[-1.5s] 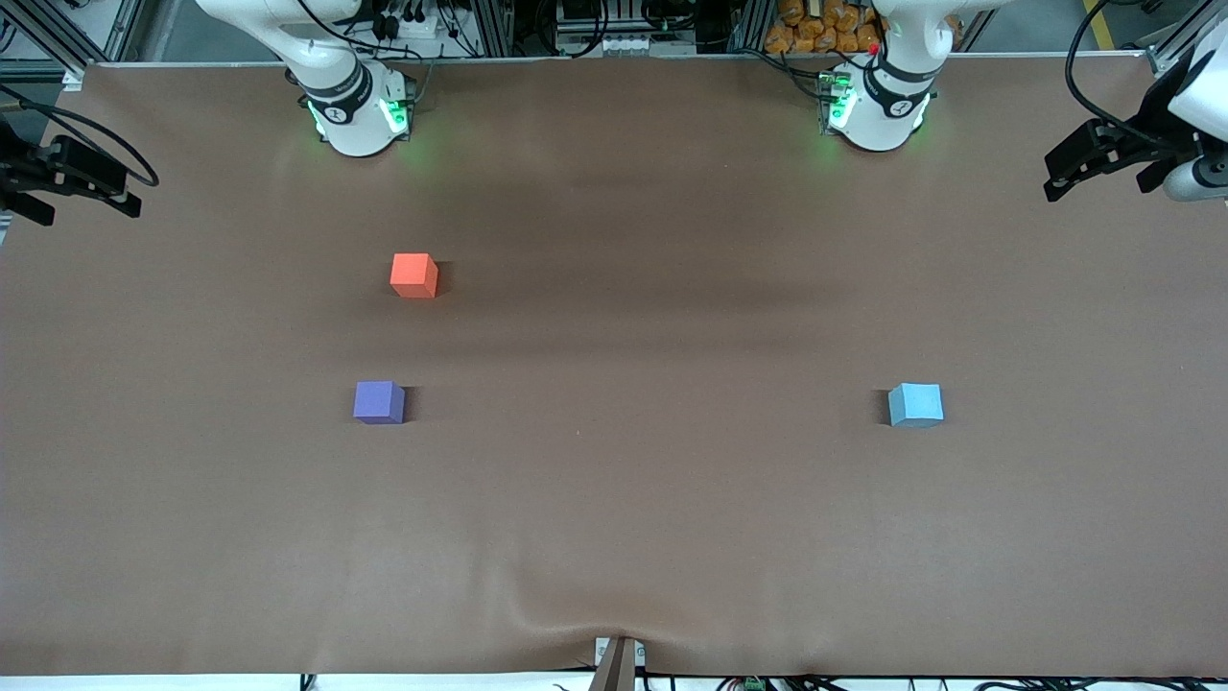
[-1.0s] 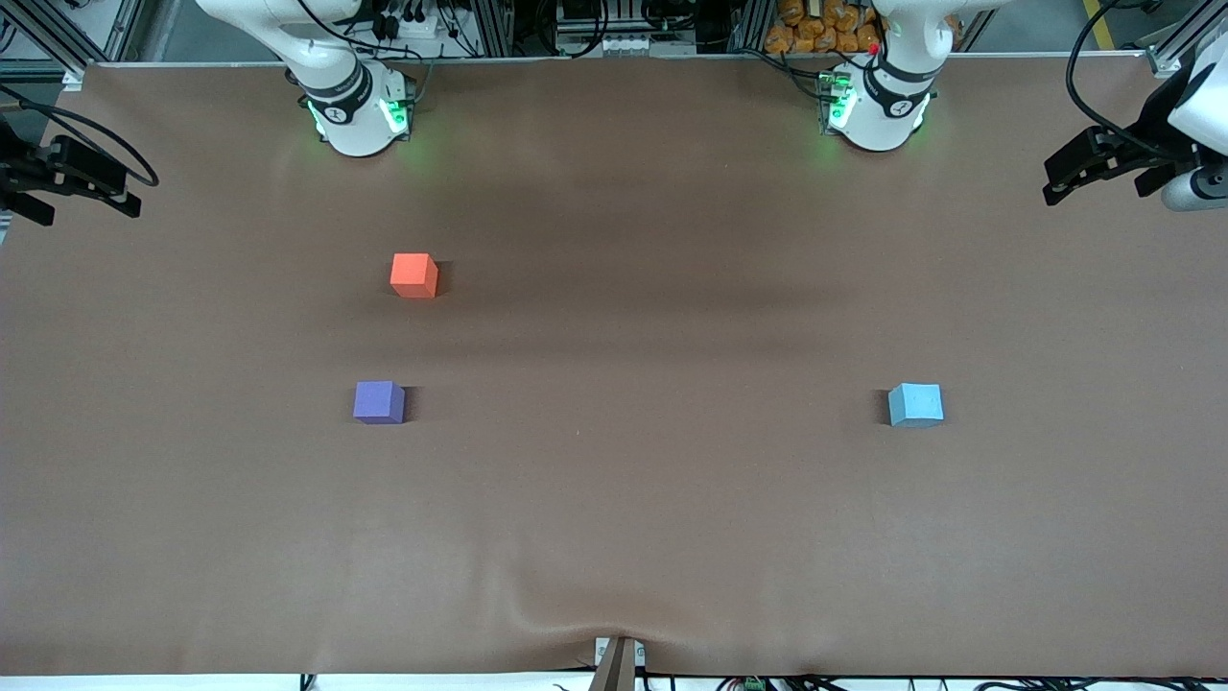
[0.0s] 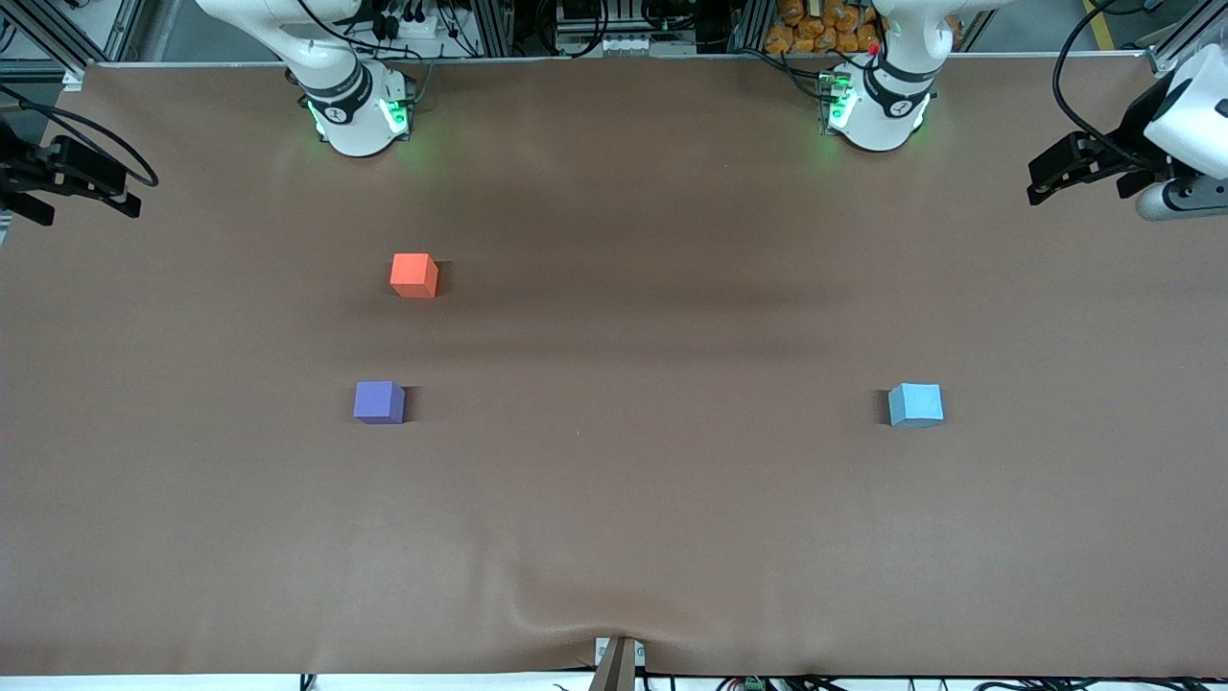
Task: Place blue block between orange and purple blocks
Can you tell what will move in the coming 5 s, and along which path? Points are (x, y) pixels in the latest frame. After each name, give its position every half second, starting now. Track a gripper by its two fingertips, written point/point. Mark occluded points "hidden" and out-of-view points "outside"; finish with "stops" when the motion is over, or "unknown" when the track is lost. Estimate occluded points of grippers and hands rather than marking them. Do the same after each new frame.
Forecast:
robot's left gripper: (1034, 198)/(1116, 190) (1030, 200)/(1111, 193) (1025, 200)/(1107, 193) (1026, 200)/(1108, 193) (1013, 224)/(1092, 218) (960, 309)/(1025, 304) (924, 363)/(981, 360) (914, 387)/(968, 386) (907, 403)/(959, 402) (895, 406)/(946, 405) (891, 404)/(931, 403)

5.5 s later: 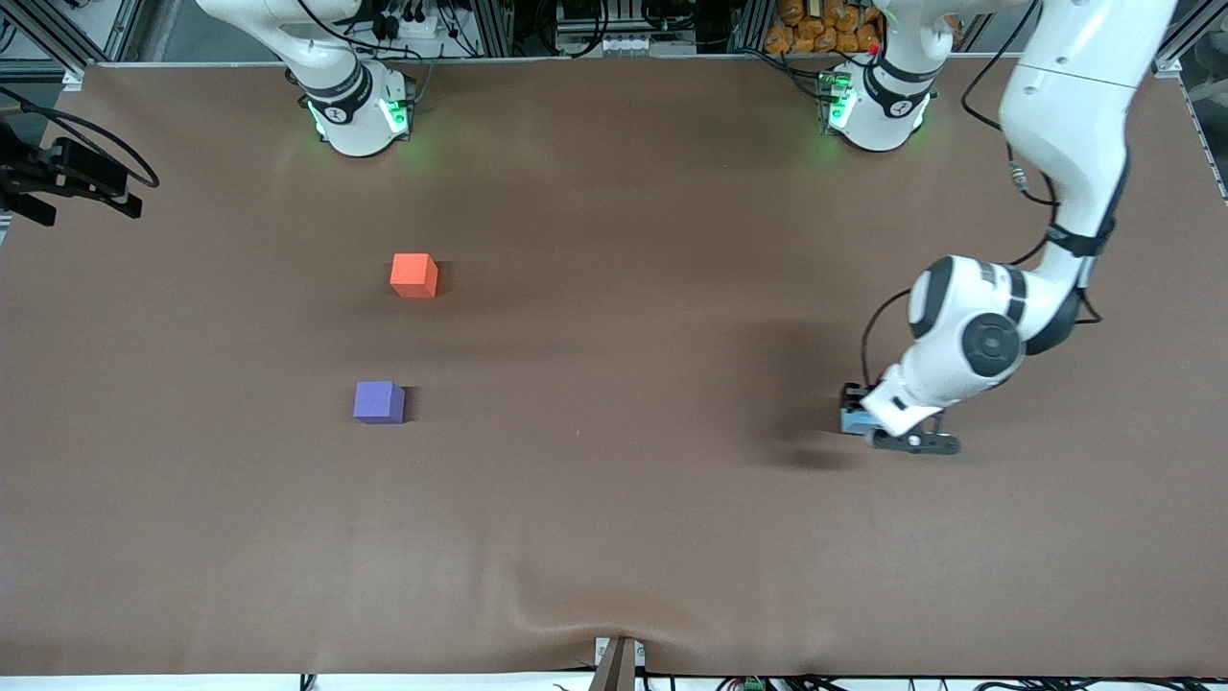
light blue block: (865, 413) hidden (587, 342) (581, 340) (581, 340) (581, 340) (581, 340) (581, 340) (581, 340) (581, 340) (565, 341)
robot's left gripper: (849, 408)/(882, 412) (716, 378)/(749, 388) (592, 336)/(623, 344) (562, 335)/(598, 339) (595, 339)/(651, 336) (831, 322)/(904, 308) (1049, 261)/(1130, 252) (1039, 230)/(1118, 221) (1010, 227)/(1090, 222) stops
robot's right gripper: (57, 218)/(137, 210) (57, 217)/(137, 210) (57, 217)/(136, 210) (54, 217)/(134, 210) (78, 237)/(154, 230) (156, 279)/(223, 272) (336, 305)/(395, 312) (493, 330)/(546, 336) (533, 343)/(583, 346) (554, 337)/(603, 338) (562, 339)/(597, 339)

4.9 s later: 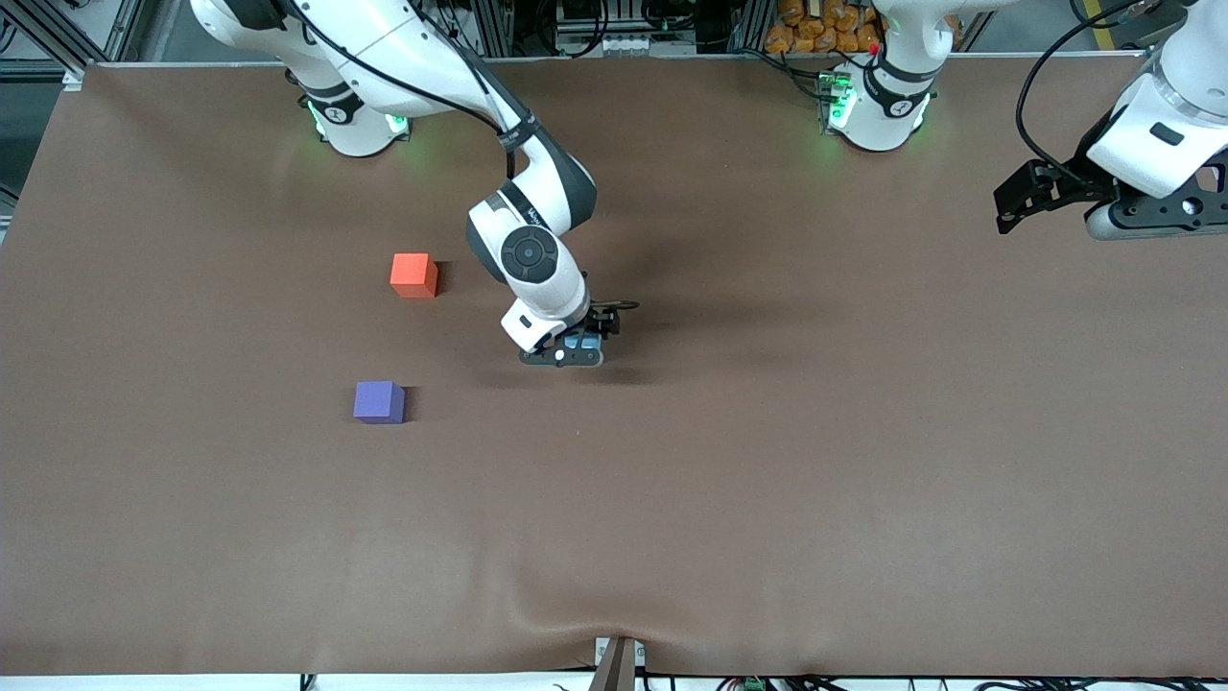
light blue block: (581, 340) (524, 344) (405, 321) (391, 324) stops
robot's right gripper: (561, 334)/(605, 335) (505, 333)/(537, 334) (387, 316)/(417, 315) (372, 317)/(400, 318) (382, 326)/(409, 327) (384, 329)/(411, 331) (380, 330)/(408, 332) (361, 333)/(412, 335) (205, 311)/(274, 314) (98, 251)/(175, 256) (94, 229)/(170, 229)

